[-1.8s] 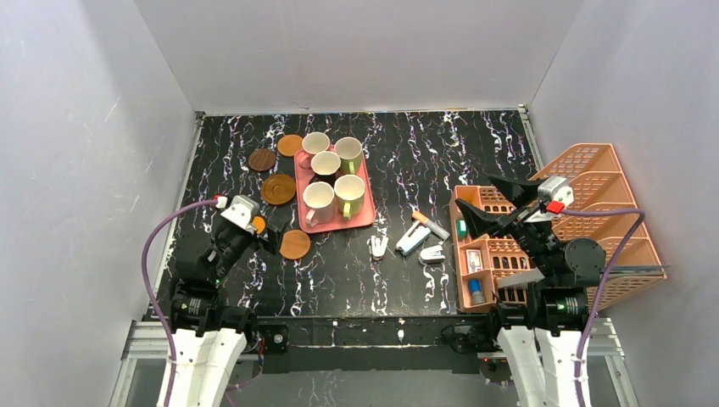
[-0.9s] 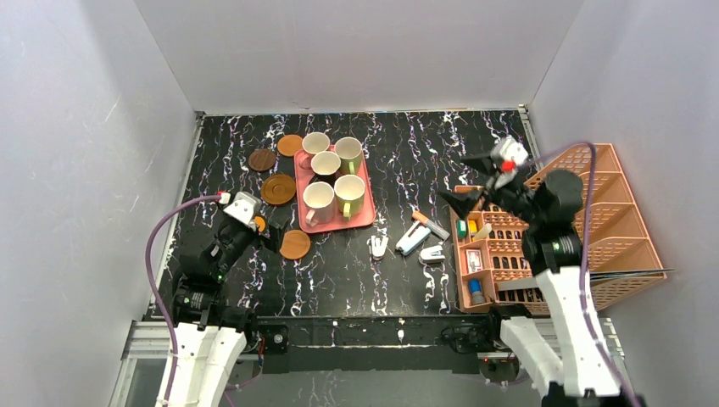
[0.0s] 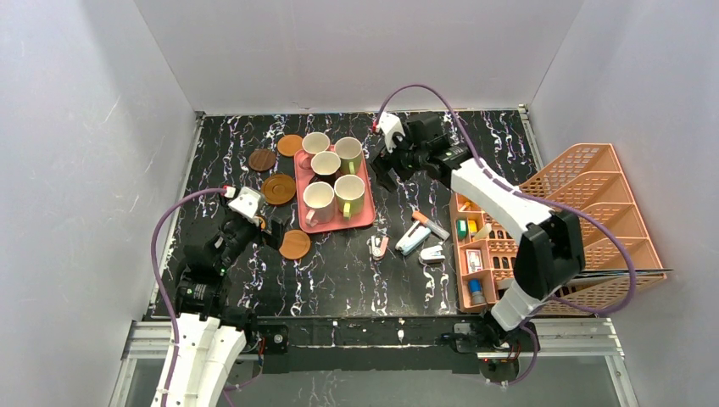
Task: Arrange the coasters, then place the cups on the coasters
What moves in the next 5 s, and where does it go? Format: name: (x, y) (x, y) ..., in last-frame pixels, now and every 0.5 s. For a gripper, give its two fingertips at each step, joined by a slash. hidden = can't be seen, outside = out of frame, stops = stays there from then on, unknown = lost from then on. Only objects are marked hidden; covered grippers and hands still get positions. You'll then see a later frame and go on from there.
pink tray: (334, 190) (334, 190) (334, 190) (334, 190) (334, 190) (334, 190) (334, 190) (342, 186) (372, 171) (389, 159) (403, 153)
small pink cup: (315, 148) (315, 148) (315, 148) (315, 148) (315, 148) (315, 148) (315, 148) (319, 146) (349, 133) (369, 122) (389, 114)
green cup: (348, 154) (348, 154) (348, 154) (348, 154) (348, 154) (348, 154) (349, 154) (353, 149) (383, 133) (402, 125) (420, 121)
black cup: (326, 168) (326, 168) (326, 168) (326, 168) (326, 168) (326, 168) (326, 167) (333, 164) (365, 148) (383, 137) (399, 131)
pale pink mug: (319, 201) (319, 201) (319, 201) (319, 201) (319, 201) (319, 201) (320, 201) (332, 198) (368, 181) (381, 169) (391, 162)
yellow-green mug: (349, 195) (349, 195) (349, 195) (349, 195) (349, 195) (349, 195) (350, 194) (361, 188) (395, 170) (409, 162) (420, 158)
robot's right gripper: (376, 181)/(396, 159) (385, 190)/(405, 168) (379, 180)/(401, 164) (374, 172)/(392, 166) (367, 171)/(381, 167) (365, 173)/(374, 171) (367, 176)/(367, 175) (373, 168)/(373, 168) (403, 151)/(403, 151) (421, 145)/(421, 145) (437, 144)/(437, 144)

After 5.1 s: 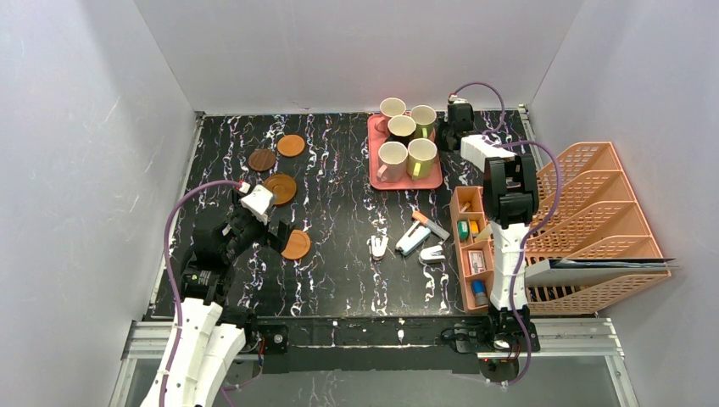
robot's left gripper: (268, 204)/(296, 222) (268, 204)/(296, 222) (268, 203)/(296, 222) (266, 203)/(295, 221) (266, 203)/(295, 221) (266, 202)/(295, 221) (266, 203)/(294, 221) (264, 202)/(293, 219) (260, 199)/(290, 213) (261, 184)/(289, 196) (251, 169)/(280, 176)
robot's right gripper: (438, 144)/(438, 144) (431, 143)/(449, 145) (405, 126)/(433, 118) (419, 195)/(438, 169) (429, 254)/(442, 232) (444, 268)/(457, 245) (428, 240)/(442, 215) (403, 212)/(419, 188) (410, 198)/(431, 175) stops

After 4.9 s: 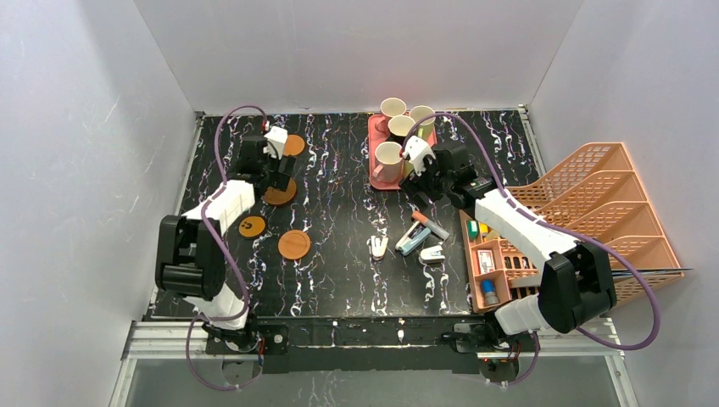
robot's left gripper: (253, 170)/(282, 178) (237, 165)/(265, 169) (233, 160)/(260, 164) (235, 158)/(262, 163) (240, 156)/(266, 163) (266, 165)/(292, 176) (285, 184)/(309, 198) (276, 148)/(305, 158) (269, 143)/(295, 150) (265, 139)/(290, 146) (275, 145)/(300, 153)

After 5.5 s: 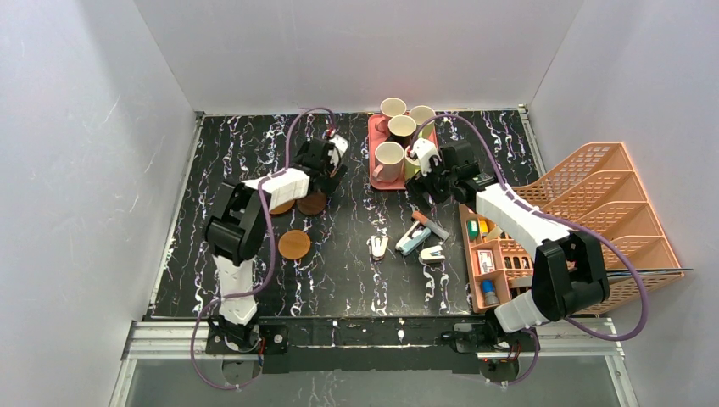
dark brown coaster: (311, 202) hidden (301, 221) stops
large brown rimmed coaster: (277, 199) (277, 199) hidden hidden (279, 197) hidden hidden (317, 181) stops
robot's left gripper: (303, 172)/(328, 185) (304, 216)/(326, 236) (270, 180)/(301, 193) (242, 189)/(271, 195) (253, 181)/(281, 188) (296, 169)/(321, 183) (269, 169)/(299, 176) (226, 201)/(257, 204) (228, 231)/(258, 235) (226, 232)/(255, 236) (223, 213)/(250, 216)

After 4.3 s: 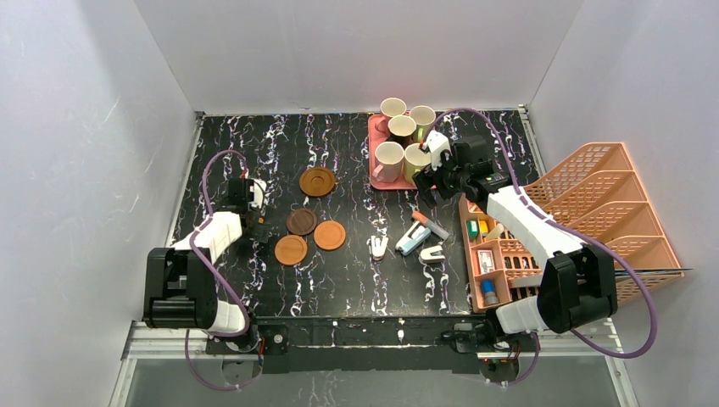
small orange coaster with black mark: (250, 224) hidden hidden hidden hidden hidden hidden (237, 196) (237, 196) hidden (236, 197)
robot's left gripper: (229, 233)/(258, 238) (221, 221)/(249, 225) (224, 200)/(250, 203) (241, 209)/(256, 211) (241, 198)/(252, 198) (231, 200)/(252, 198) (236, 191)/(254, 189) (237, 191)/(253, 189) (250, 189)/(266, 188) (234, 202)/(258, 198) (225, 205)/(252, 199)

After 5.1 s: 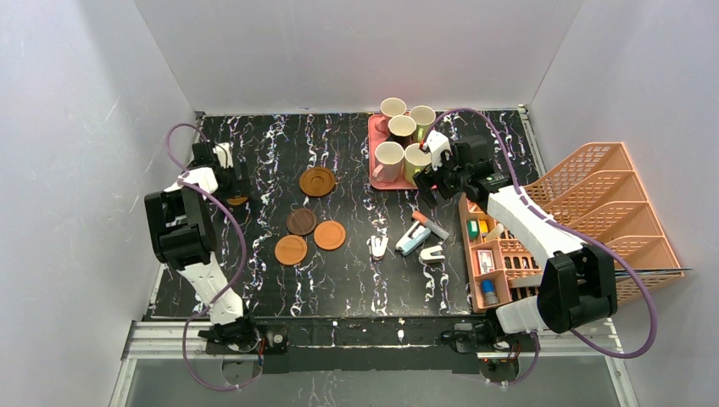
small orange coaster with black mark: (236, 197) (239, 196) (243, 196) (246, 196) (248, 195) (250, 195) (252, 195) (250, 200) (249, 208) (249, 210) hidden
robot's left gripper: (225, 202)/(251, 196) (229, 194)/(254, 189) (236, 191)/(261, 188) (242, 190)/(266, 187) (245, 187)/(269, 184) (246, 187)/(270, 184) (250, 185)/(274, 183) (244, 192)/(271, 188) (238, 207)/(265, 204) (237, 206)/(265, 204) (235, 215)/(263, 216)

